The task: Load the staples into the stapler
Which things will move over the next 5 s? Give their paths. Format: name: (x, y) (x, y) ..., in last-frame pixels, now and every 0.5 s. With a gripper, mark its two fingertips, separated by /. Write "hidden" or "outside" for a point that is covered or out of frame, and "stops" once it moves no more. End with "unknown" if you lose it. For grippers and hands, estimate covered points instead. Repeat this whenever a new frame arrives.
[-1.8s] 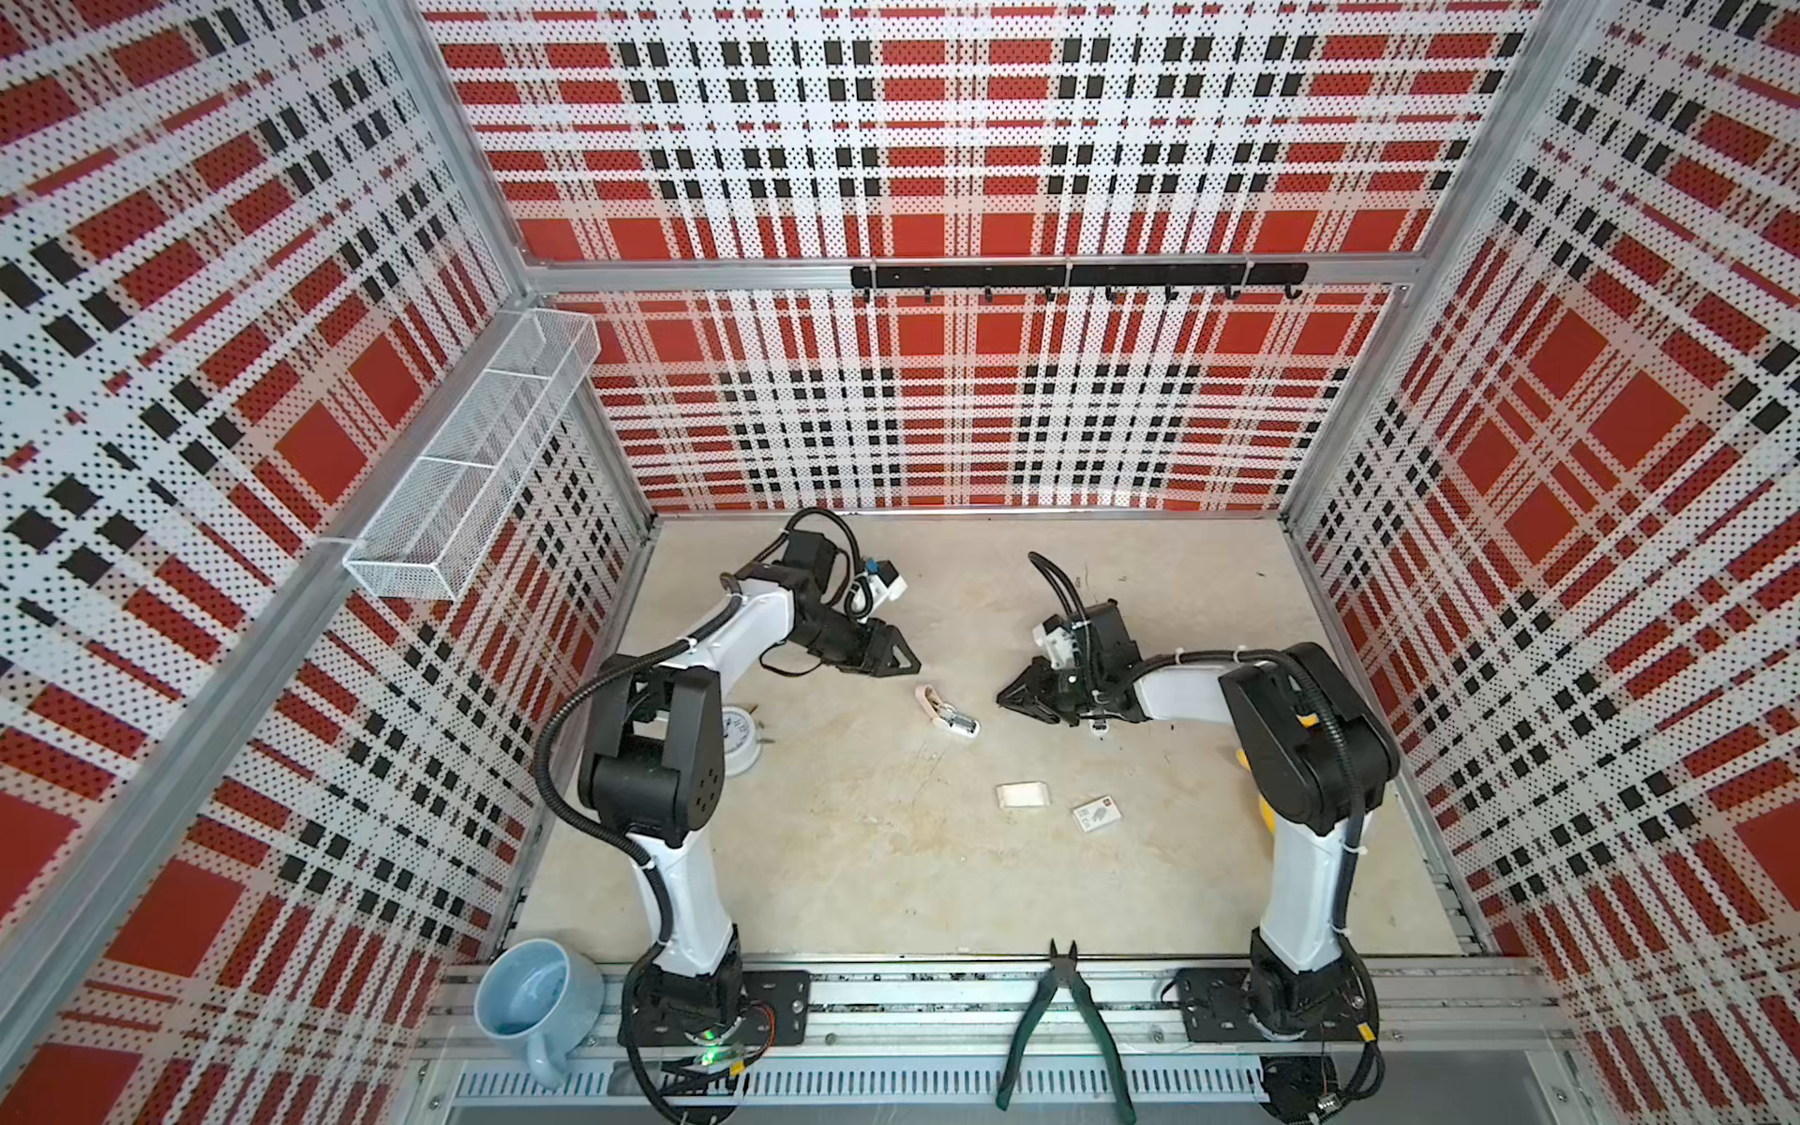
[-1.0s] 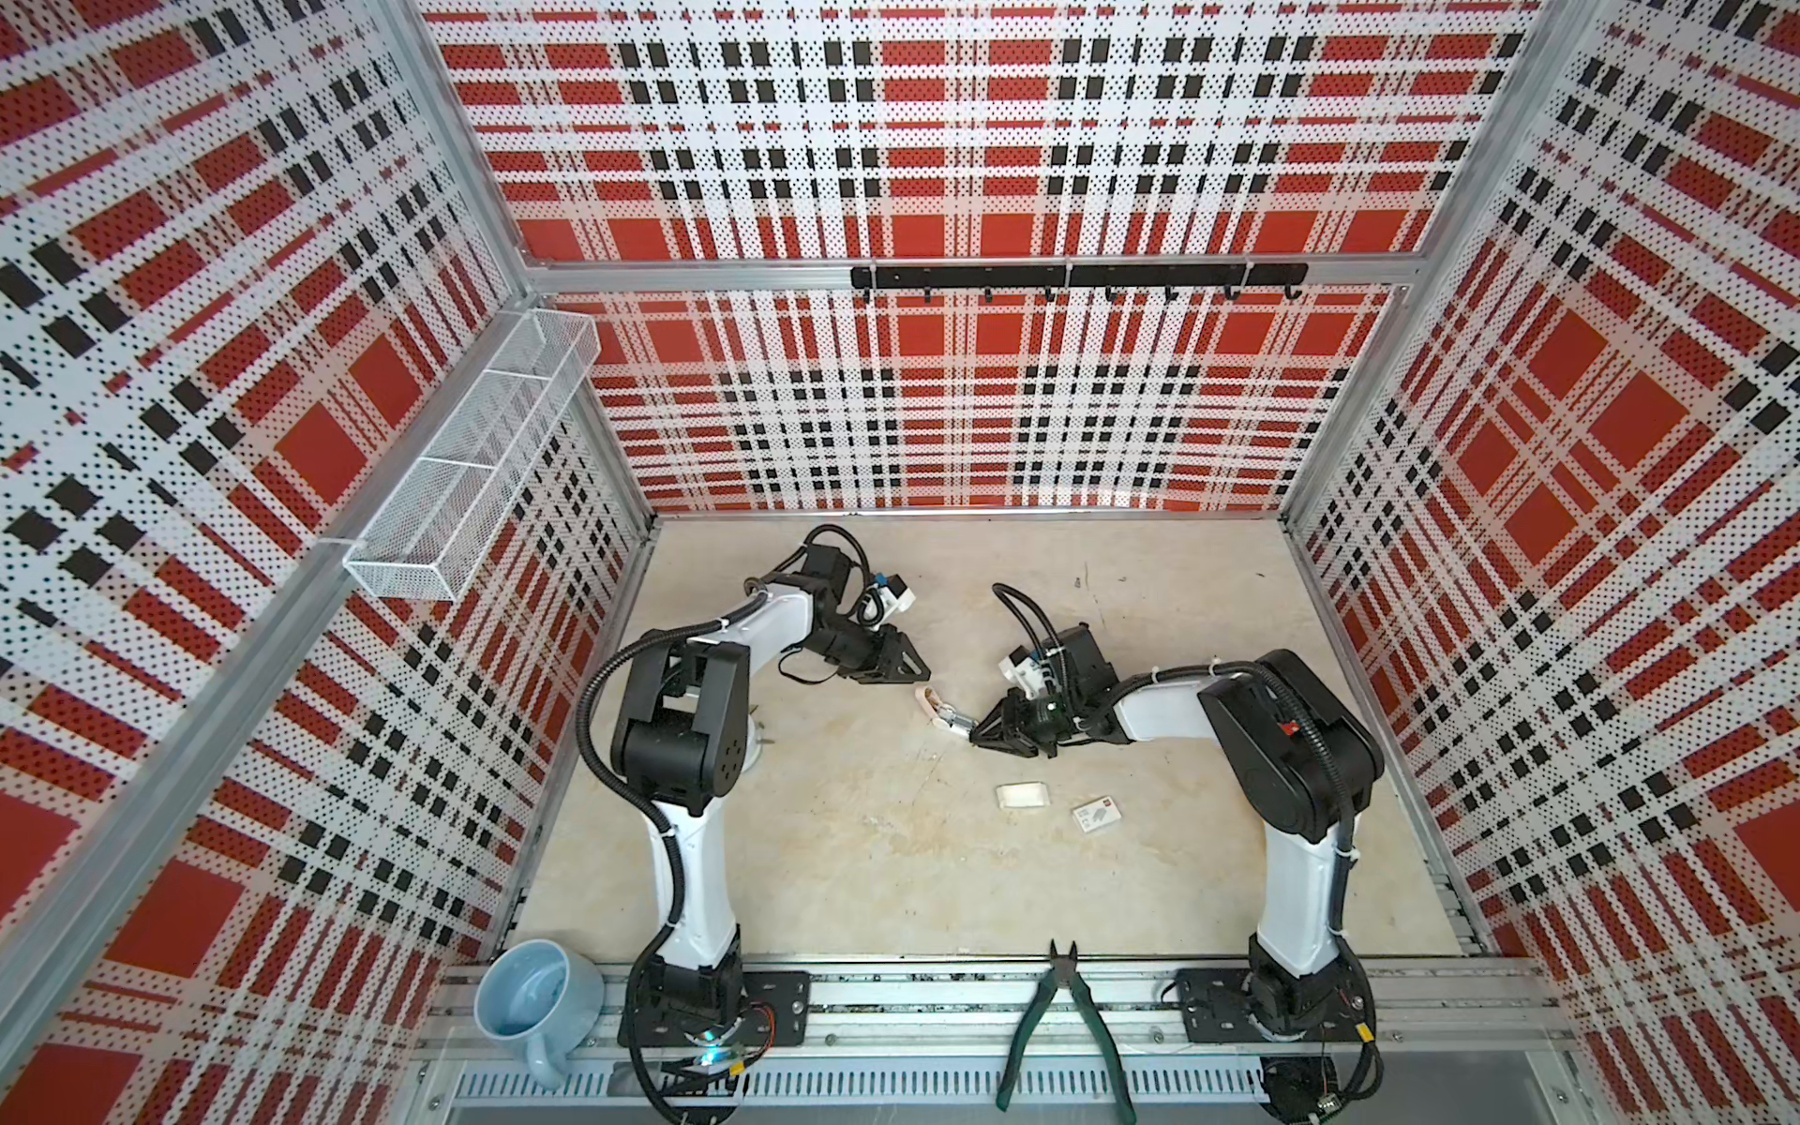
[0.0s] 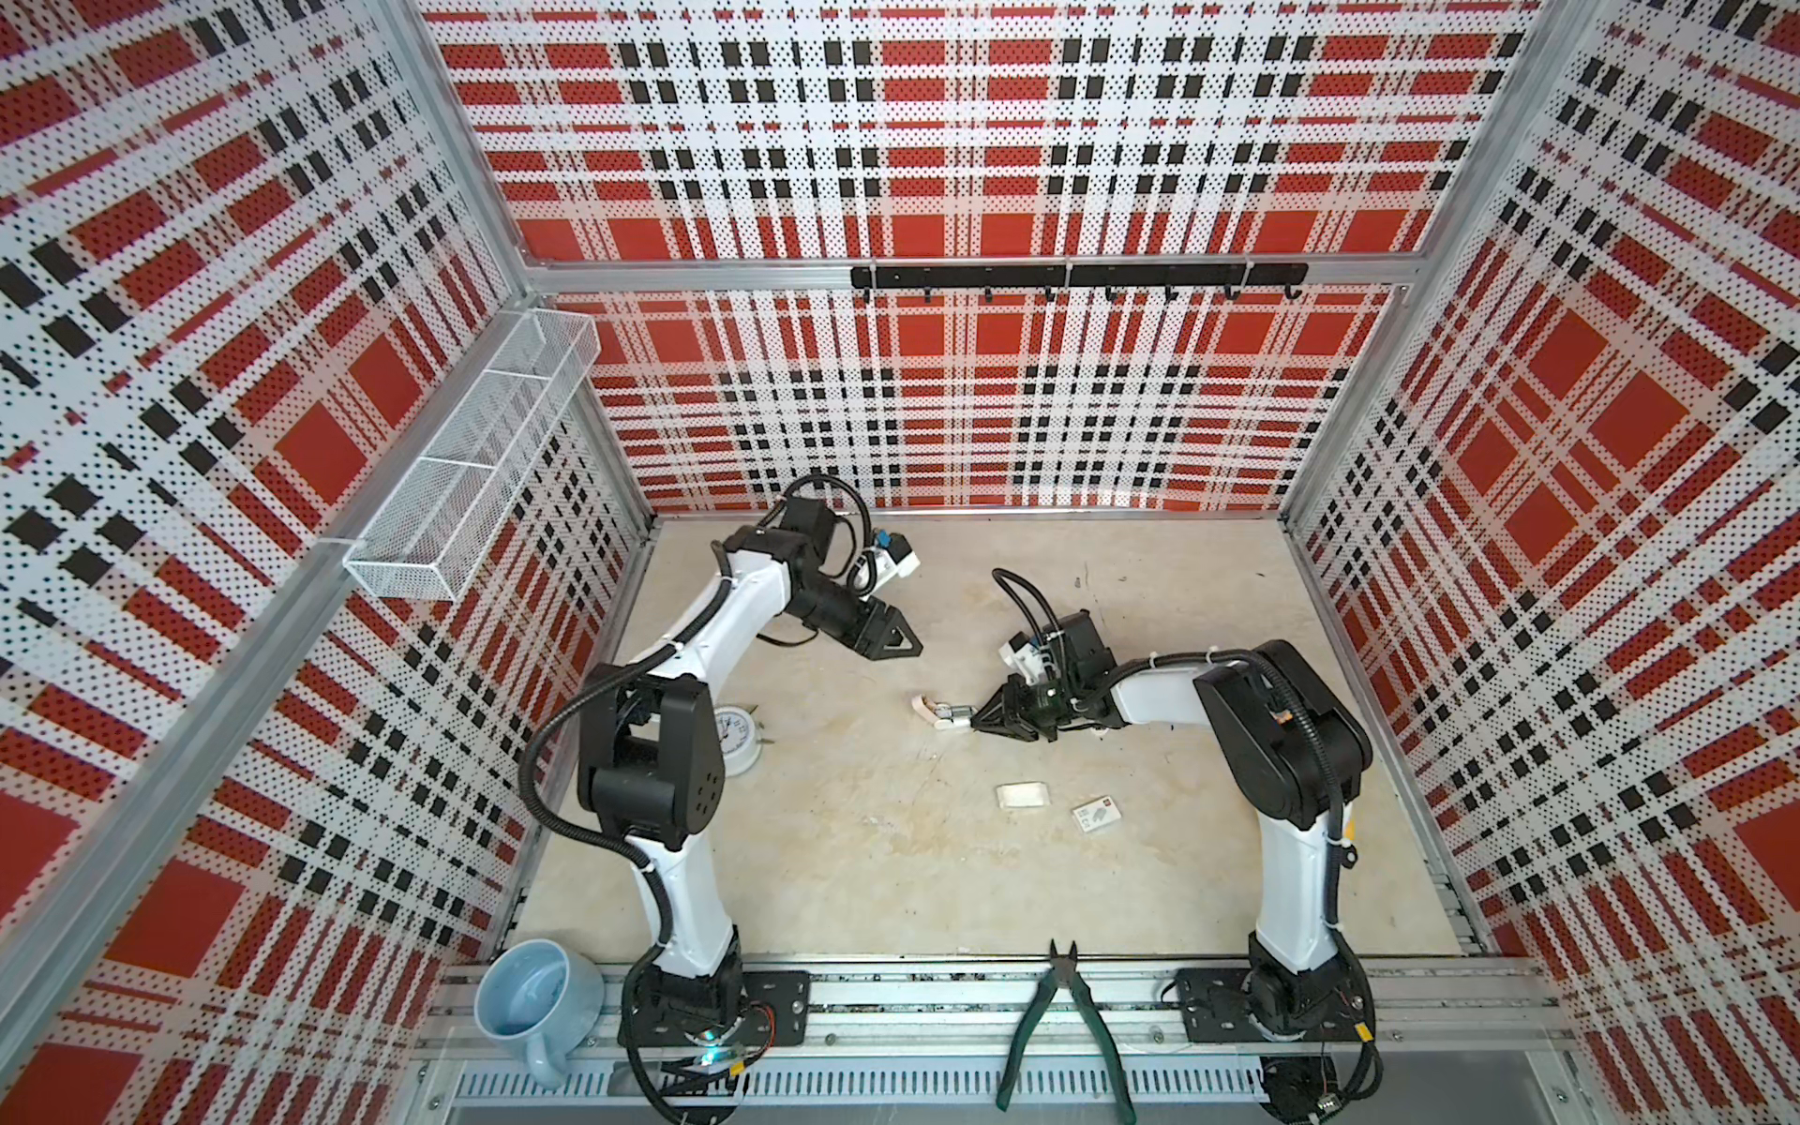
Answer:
robot's left gripper: (903, 642)/(920, 652) (885, 692)/(895, 721) (907, 706)/(914, 735) (909, 703)/(917, 729) (919, 701)/(924, 720) (919, 703)/(924, 718) (921, 704)/(924, 716) (928, 703)/(931, 715) (932, 701)/(935, 713) (946, 697)/(949, 709) (964, 695)/(967, 707)

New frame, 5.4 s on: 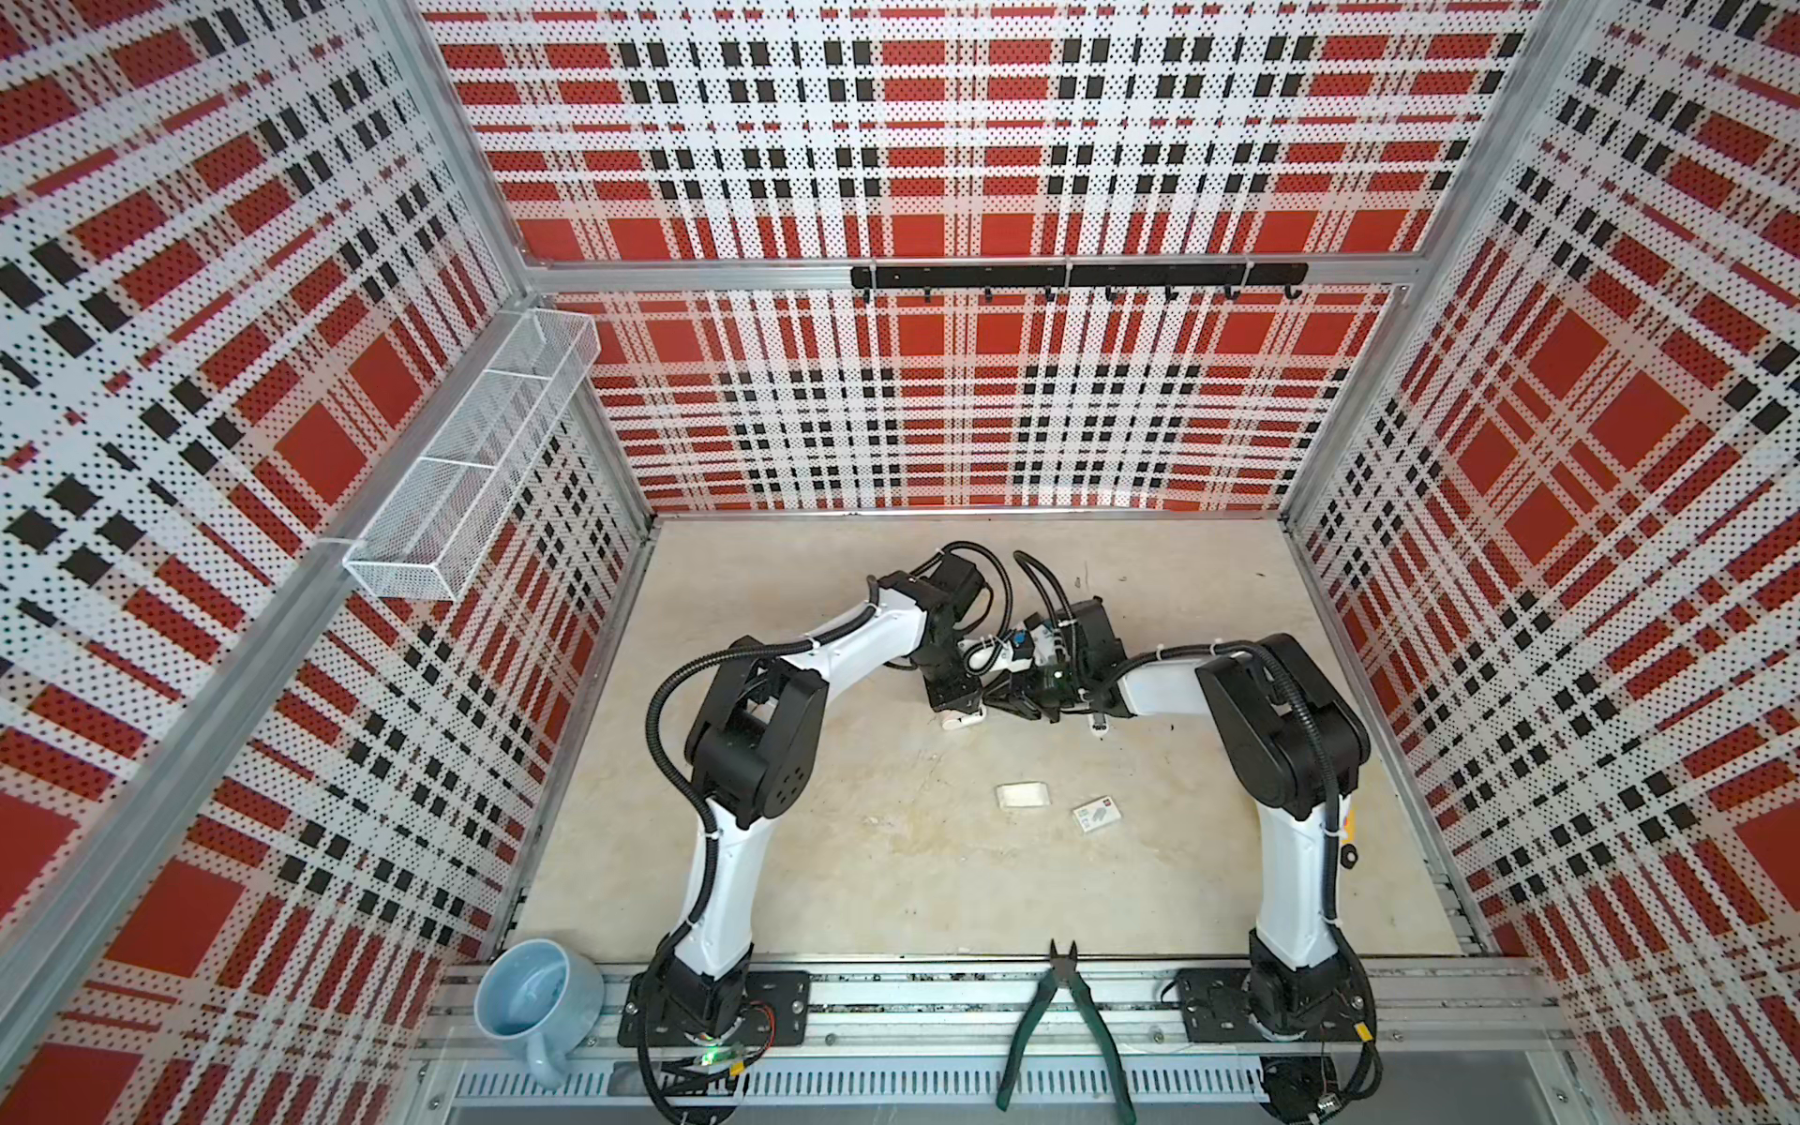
robot's left gripper: (971, 699)/(974, 711) (974, 700)/(977, 712) (977, 702)/(980, 714) (978, 704)/(981, 716) (977, 707)/(980, 719) (977, 707)/(980, 719) (967, 712)/(971, 725) (959, 710)/(966, 735) (960, 698)/(969, 732) (942, 631)/(959, 667) (933, 636)/(951, 669)
robot's right gripper: (980, 695)/(985, 699) (1004, 679)/(1009, 683) (1032, 632)/(1037, 635) (1164, 560)/(1171, 564) (1193, 656)/(1201, 660) (1197, 677)/(1206, 681) (1194, 677)/(1205, 682) (1184, 685)/(1198, 693) (1120, 709)/(1151, 718) (1095, 708)/(1130, 714) (1074, 697)/(1104, 699)

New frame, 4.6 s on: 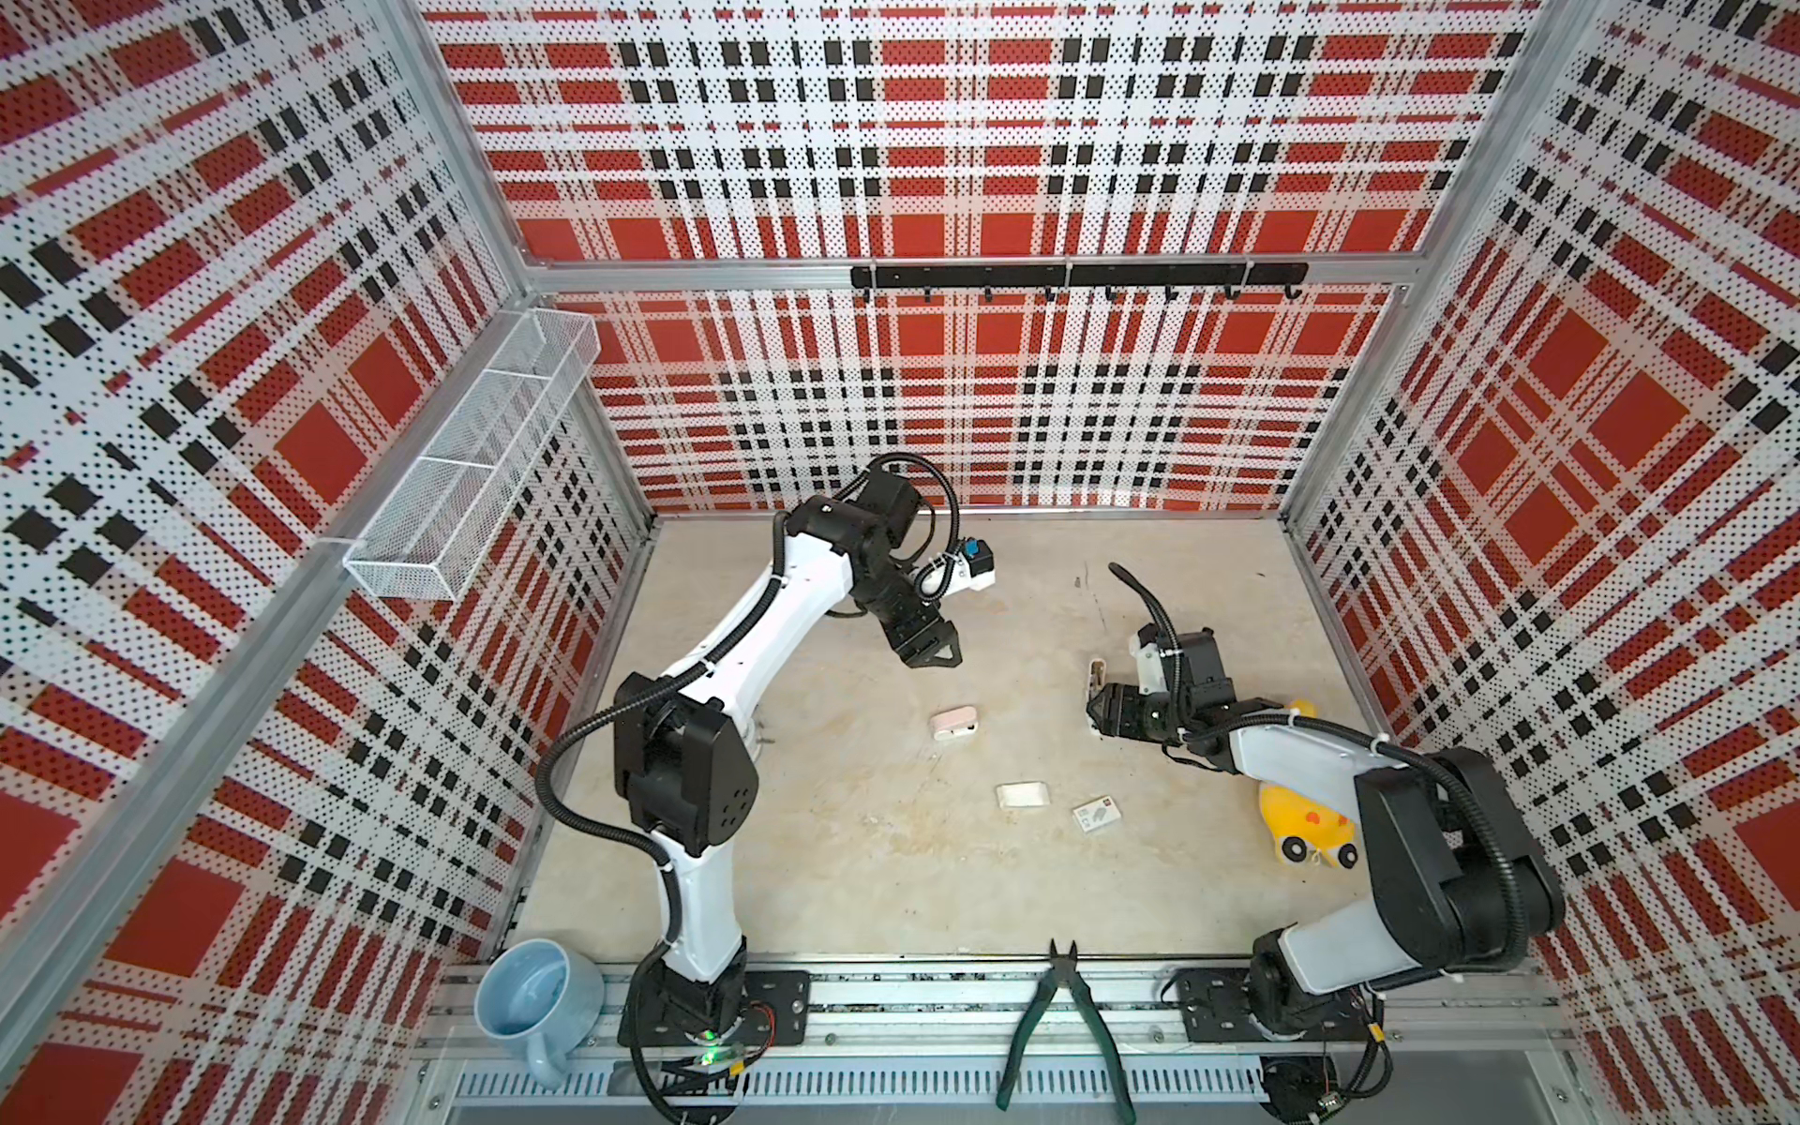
pink mini stapler: (1097, 697) (1095, 697) (1085, 698) (1065, 700) (1048, 700) stops
robot's left gripper: (941, 629)/(958, 664) (929, 636)/(947, 669) (927, 639)/(945, 670) (925, 638)/(943, 669) (931, 632)/(949, 662) (967, 615)/(992, 638) (984, 624)/(1008, 645) (985, 639)/(1008, 661) (984, 668)/(1004, 693) (996, 681)/(1013, 714) (1008, 684)/(1026, 717)
robot's right gripper: (1088, 708)/(1123, 713) (1072, 697)/(1101, 698) (1061, 697)/(1084, 696) (1038, 702)/(1056, 698) (1031, 697)/(1059, 689) (1055, 729)/(1071, 732) (1040, 750)/(1051, 754) (1047, 736)/(1055, 740) (1056, 717)/(1064, 720) (1068, 716)/(1078, 721) (1105, 700)/(1115, 707)

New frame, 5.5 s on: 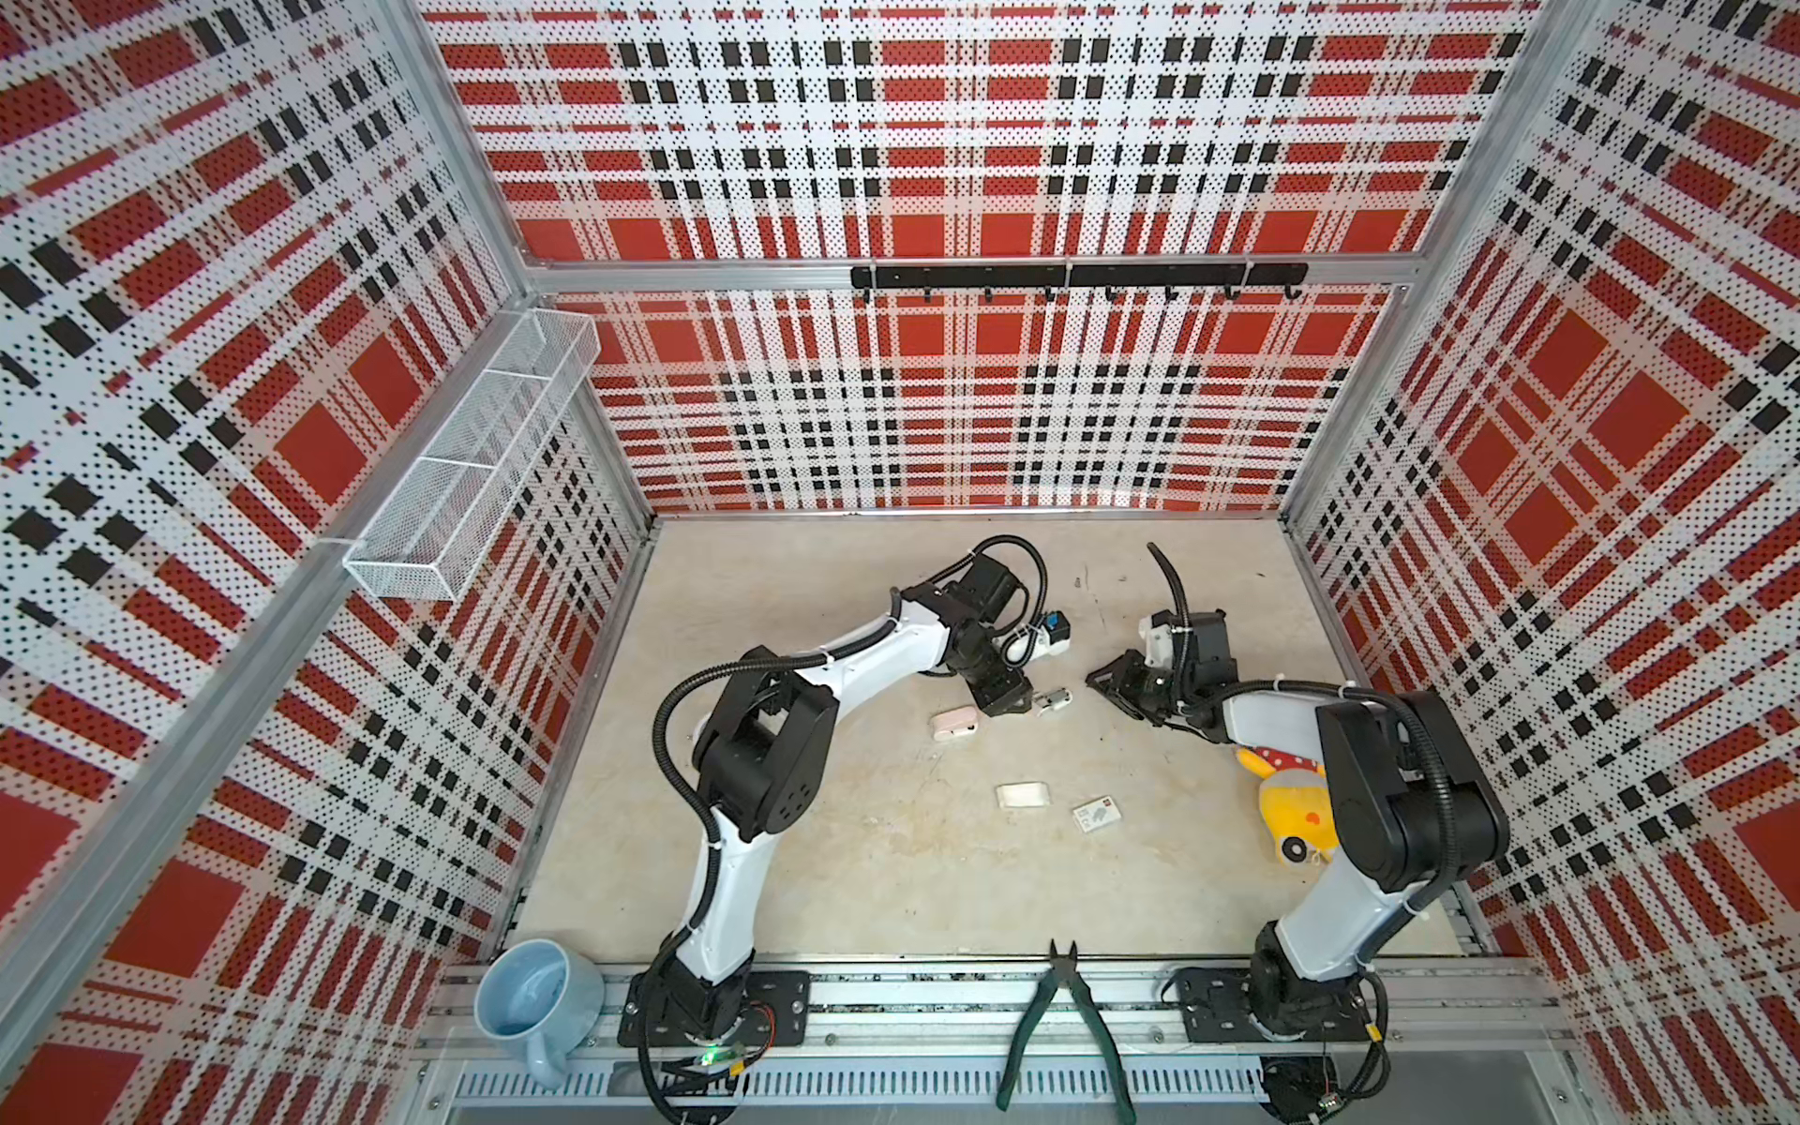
robot's left gripper: (1016, 686)/(1028, 710) (1016, 689)/(1028, 712) (1017, 695)/(1026, 714) (1020, 693)/(1030, 711) (1022, 696)/(1029, 708) (1027, 695)/(1032, 707) (1031, 697)/(1036, 709) (1047, 694)/(1051, 706) (1060, 694)/(1064, 706) (1071, 698)/(1074, 711) (1073, 705)/(1075, 718)
robot's right gripper: (1088, 679)/(1097, 685) (1078, 682)/(1084, 688) (1072, 683)/(1077, 688) (1071, 685)/(1075, 690) (1066, 689)/(1070, 693) (1068, 692)/(1072, 696) (1069, 694)/(1073, 698) (1070, 695)/(1073, 698) (1076, 695)/(1080, 699) (1137, 684)/(1141, 688) (1187, 666)/(1192, 670)

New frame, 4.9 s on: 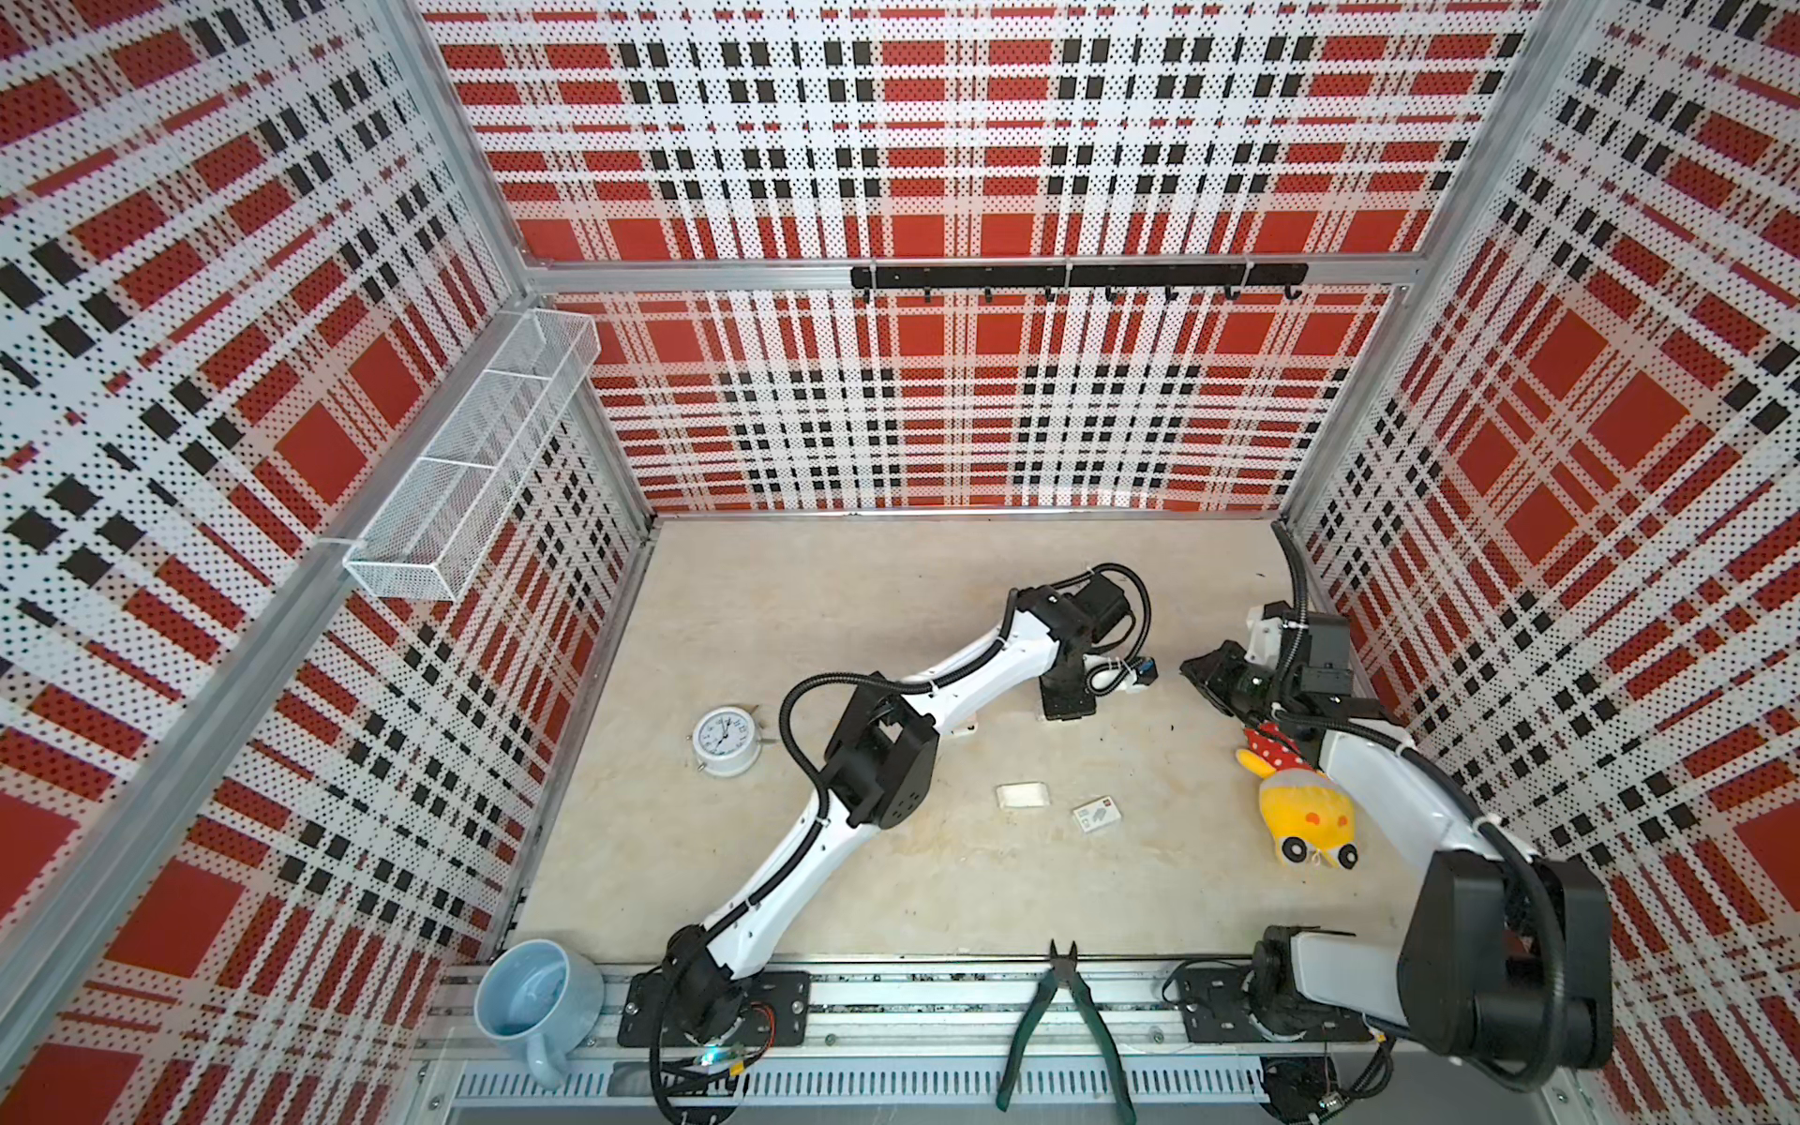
pink mini stapler: (1066, 712) (1066, 712) (1063, 715) (1063, 720) (1060, 725) (1054, 733) (1044, 744) (1025, 758) (1033, 741) stops
robot's left gripper: (1074, 705)/(1075, 718) (1071, 709)/(1072, 722) (1071, 714)/(1069, 727) (1069, 720)/(1067, 733) (1068, 724)/(1067, 737) (1067, 725)/(1067, 737) (1055, 745)/(1055, 758) (1036, 754)/(1038, 766) (1044, 727)/(1047, 740) (1047, 717)/(1051, 735) (1046, 708)/(1054, 741)
robot's right gripper: (1181, 665)/(1187, 670) (1203, 676)/(1209, 680) (1207, 708)/(1213, 713) (1210, 730)/(1215, 734) (1204, 746)/(1209, 751) stops

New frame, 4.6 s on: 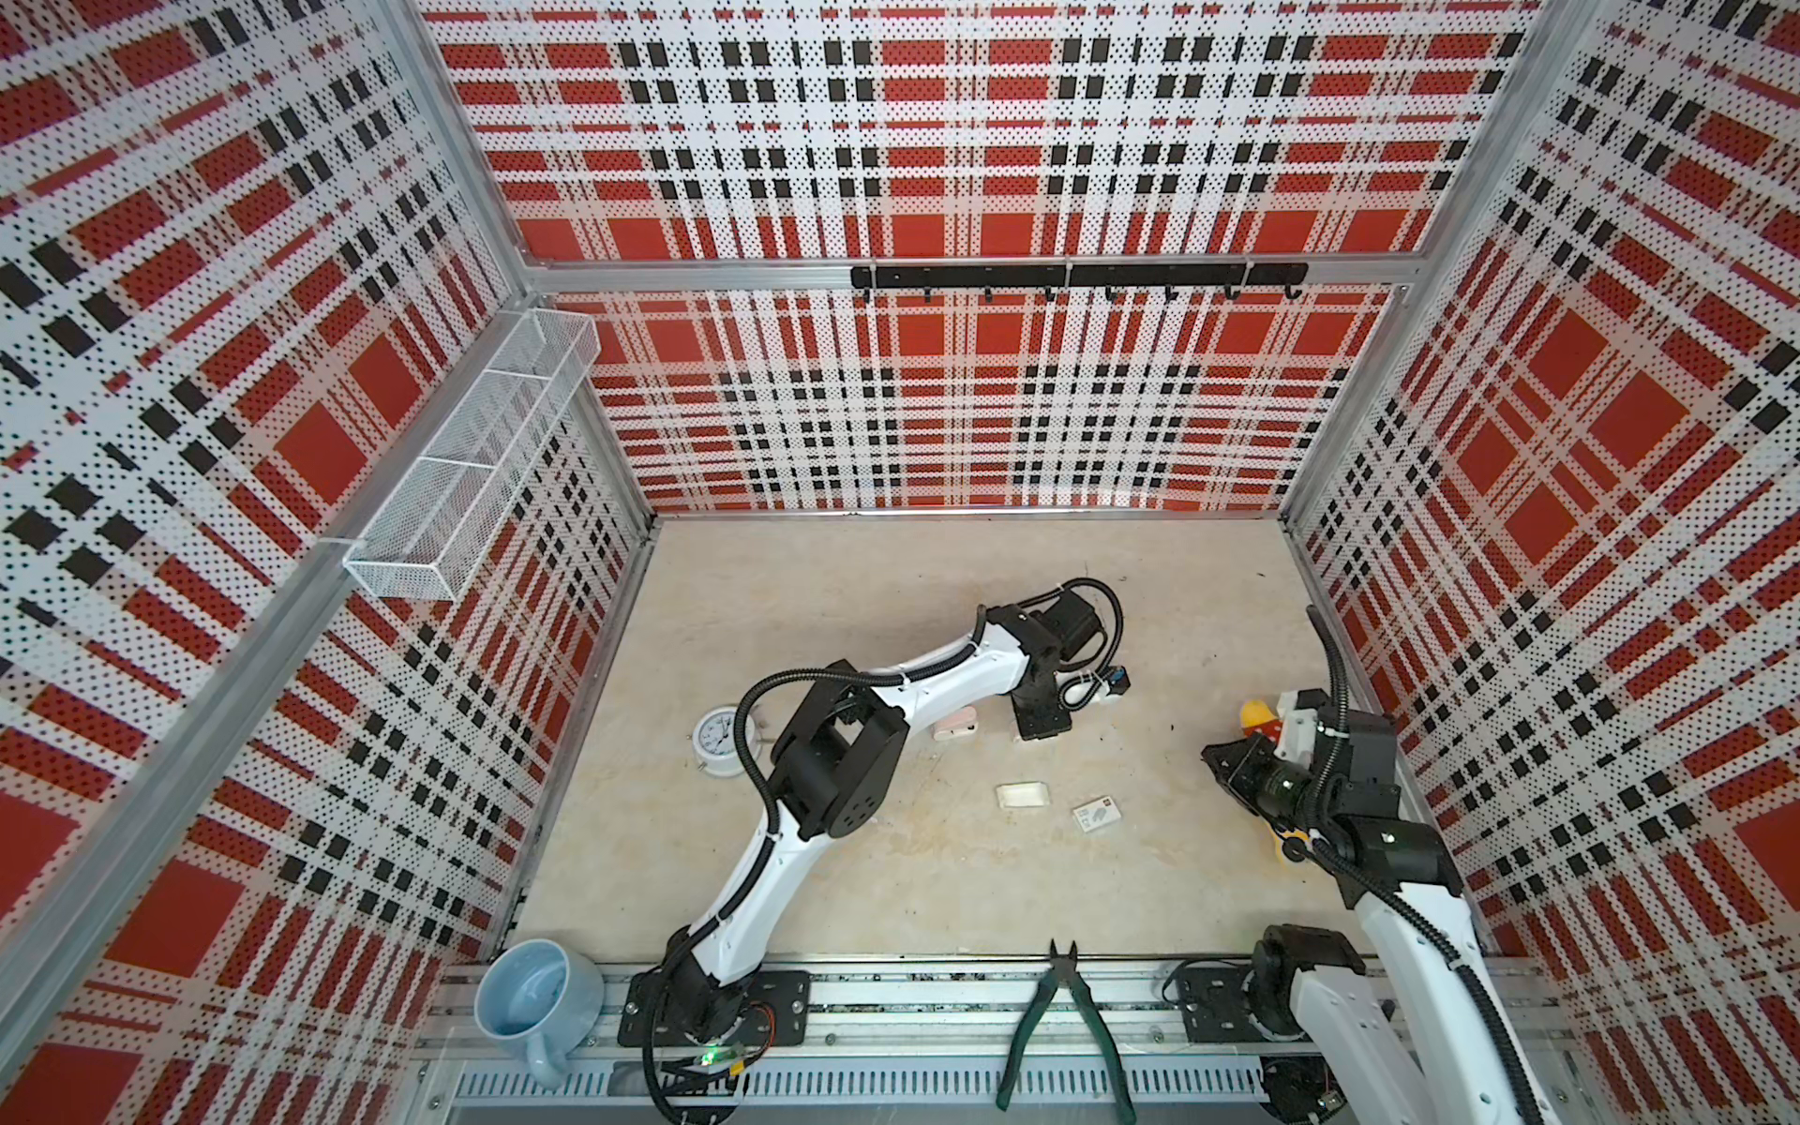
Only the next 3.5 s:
robot's left gripper: (1047, 715)/(1052, 734) (1046, 708)/(1054, 742) (1043, 681)/(1055, 728) (916, 615)/(957, 660) (791, 639)/(848, 660) (739, 668)/(802, 676) (738, 661)/(802, 666) (740, 644)/(804, 649)
robot's right gripper: (1206, 751)/(1211, 756) (1206, 750)/(1212, 755) (1183, 712)/(1210, 729) (1172, 660)/(1226, 681) (1192, 684)/(1256, 694) (1180, 667)/(1244, 670) (1174, 655)/(1239, 656) (1170, 655)/(1234, 654)

